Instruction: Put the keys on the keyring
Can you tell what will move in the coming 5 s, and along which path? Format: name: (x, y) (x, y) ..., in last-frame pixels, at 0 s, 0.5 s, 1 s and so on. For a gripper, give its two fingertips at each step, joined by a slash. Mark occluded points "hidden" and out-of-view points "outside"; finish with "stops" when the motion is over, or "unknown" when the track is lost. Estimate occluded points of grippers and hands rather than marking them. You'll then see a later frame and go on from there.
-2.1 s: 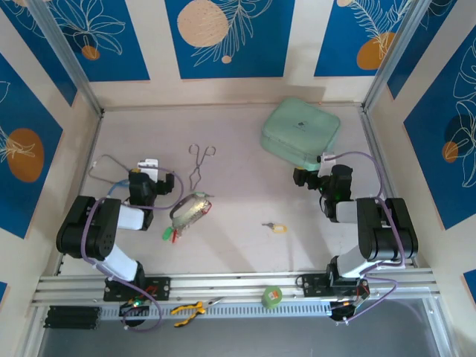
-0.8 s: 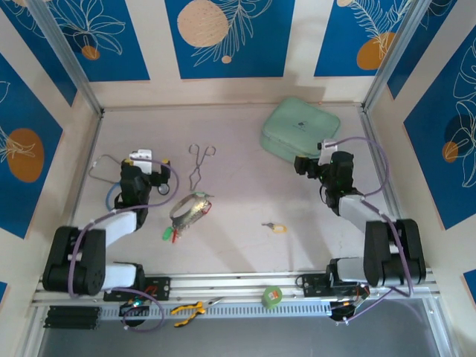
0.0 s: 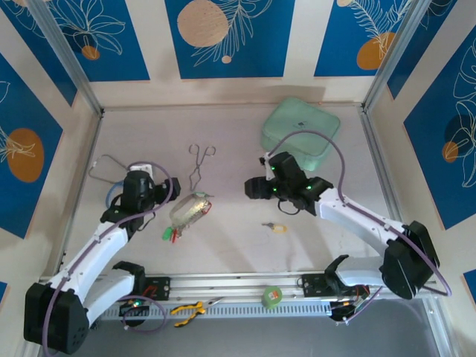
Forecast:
robot's left gripper: (151, 187)/(174, 182) (163, 210)/(182, 206) (154, 213)/(168, 206) (164, 212)/(172, 207) (163, 214)/(171, 209) stops
robot's right gripper: (249, 186)/(264, 184) (233, 203)/(243, 201) (195, 210)/(202, 207) (190, 214)/(196, 211) (191, 216)/(196, 214) (192, 217)/(197, 214) (193, 218)/(198, 215) (193, 219)/(198, 216) stops

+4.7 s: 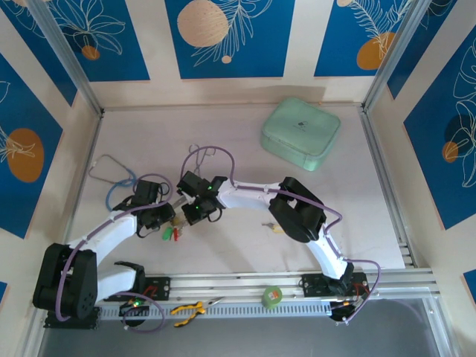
large metal keyring with red and green tags: (187, 213) (196, 215) (208, 222) stops
robot's left gripper: (163, 217)/(170, 214) (164, 215)/(172, 210) (175, 221)/(182, 217) stops
robot's right gripper: (192, 218)/(192, 218) (204, 220)/(204, 220) (221, 232)/(221, 232) (221, 234)/(221, 234) (217, 236)/(220, 233) (218, 233)/(221, 231) (219, 230)/(223, 227) (231, 245)/(232, 236) (222, 241)/(221, 233) (221, 237)/(221, 229) (220, 235)/(220, 229)

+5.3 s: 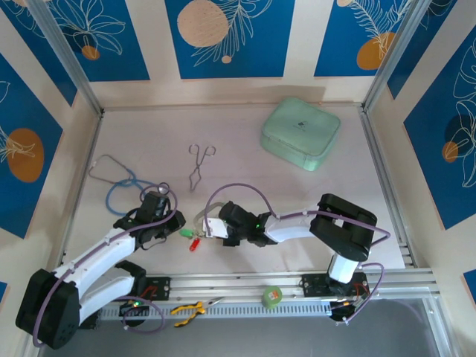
large metal keyring with red and green tags: (209, 222) (214, 224) (219, 226) (224, 228) (225, 228) (224, 227) (223, 226) stops
robot's left gripper: (175, 224)/(182, 220) (174, 224)/(181, 220) (180, 219)/(188, 216) (184, 214)/(196, 214) (182, 214)/(194, 212) (181, 214)/(193, 212) (181, 214)/(193, 212) (184, 216)/(195, 214) (193, 212)/(203, 211) (193, 211)/(204, 209) (192, 208)/(203, 206)
robot's right gripper: (219, 230)/(219, 228) (223, 226)/(223, 226) (228, 227)/(228, 227) (229, 231)/(230, 228) (235, 243)/(239, 240) (234, 245)/(242, 243) (232, 239)/(239, 237) (229, 234)/(233, 233) (227, 229)/(231, 228) stops

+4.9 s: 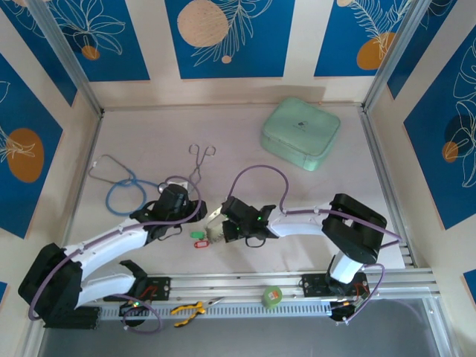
robot's left gripper: (193, 209)/(204, 207) (191, 207)/(202, 206) (190, 207)/(201, 206) (190, 207)/(201, 206) (190, 207)/(201, 206) (188, 206)/(199, 205) (193, 186)/(205, 192) (215, 211)/(217, 217) (227, 215)/(228, 220) (230, 213)/(229, 221) (231, 218)/(230, 221)
robot's right gripper: (228, 229)/(228, 229) (233, 233)/(233, 233) (231, 238)/(231, 238) (231, 239)/(236, 237) (232, 238)/(233, 237) (233, 234)/(233, 234) (236, 222)/(237, 222) (236, 223)/(237, 223) (236, 223)/(236, 223) stops

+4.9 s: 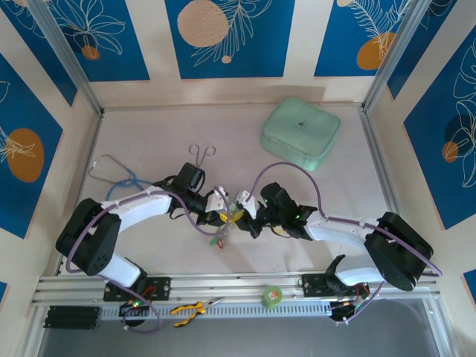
large metal keyring with red and green tags: (228, 221) (228, 220) (229, 216) (231, 204) (221, 205) (213, 209) (213, 212) (213, 215) (215, 217) (221, 215) (228, 220)
robot's left gripper: (231, 217)/(230, 221) (230, 218)/(230, 221) (231, 217)/(231, 217) (228, 194)/(228, 195) (216, 197)/(217, 197) (211, 204)/(212, 204) (212, 209)/(213, 209) (212, 210)/(213, 209) (212, 210)/(213, 209) (198, 193)/(212, 183) (213, 202)/(216, 210)
robot's right gripper: (234, 220)/(234, 220) (234, 219)/(234, 219) (236, 218)/(236, 217) (244, 206)/(253, 196) (244, 208)/(251, 200) (223, 228)/(226, 219) (218, 219)/(221, 211) (217, 215)/(219, 209) (215, 210)/(216, 208) (221, 206)/(221, 206) (234, 214)/(234, 214)

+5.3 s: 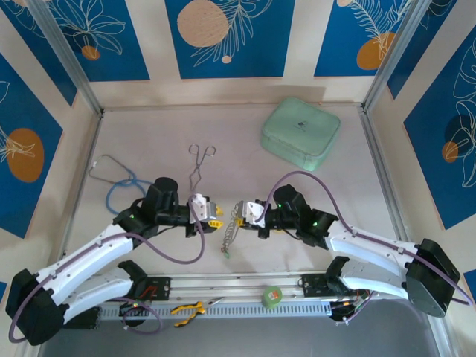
large metal keyring with red and green tags: (233, 226) (231, 226) (229, 226) (227, 225) (226, 226) (259, 205) (289, 187) (308, 187) (309, 188) (308, 188) (303, 189)
robot's left gripper: (222, 214)/(223, 223) (225, 219)/(225, 229) (226, 221)/(226, 225) (226, 220)/(226, 220) (226, 210)/(226, 226) (211, 186)/(222, 203) (253, 210)/(266, 221) (263, 216)/(278, 222) (267, 224)/(279, 229) (268, 223)/(270, 224) (250, 219)/(251, 219)
robot's right gripper: (237, 219)/(237, 219) (232, 220)/(232, 220) (230, 221)/(230, 221) (229, 221)/(229, 219) (230, 217)/(230, 217) (266, 187)/(266, 187) (308, 176)/(308, 176) (322, 179)/(322, 179) stops

